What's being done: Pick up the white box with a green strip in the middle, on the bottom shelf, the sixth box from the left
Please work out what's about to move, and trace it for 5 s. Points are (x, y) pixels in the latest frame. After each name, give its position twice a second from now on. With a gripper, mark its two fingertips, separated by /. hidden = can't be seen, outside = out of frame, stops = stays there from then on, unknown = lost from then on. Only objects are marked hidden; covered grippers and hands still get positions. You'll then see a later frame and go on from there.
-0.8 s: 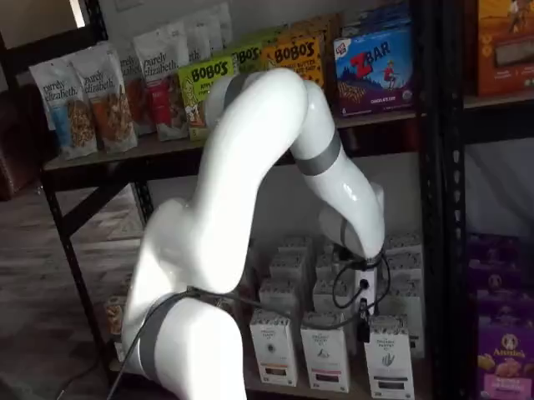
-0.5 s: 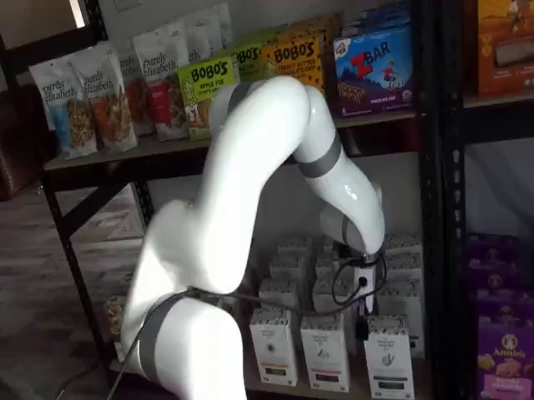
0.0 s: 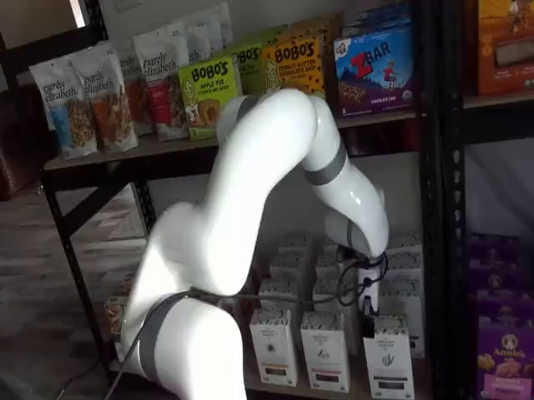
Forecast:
white box with green strip: (389, 358) (389, 358) (389, 358) (389, 358) (389, 358) (389, 358) (389, 359) (387, 360) (383, 362) (377, 363) (361, 362)
gripper: (368, 334)/(370, 307) (372, 336)/(373, 310) (373, 342)/(374, 317) (371, 347)/(373, 322) (373, 348)/(374, 323) (375, 350)/(376, 324) (376, 348)/(377, 329) (375, 347)/(376, 329) (373, 347)/(373, 330) (364, 349)/(366, 333) (352, 350)/(354, 332)

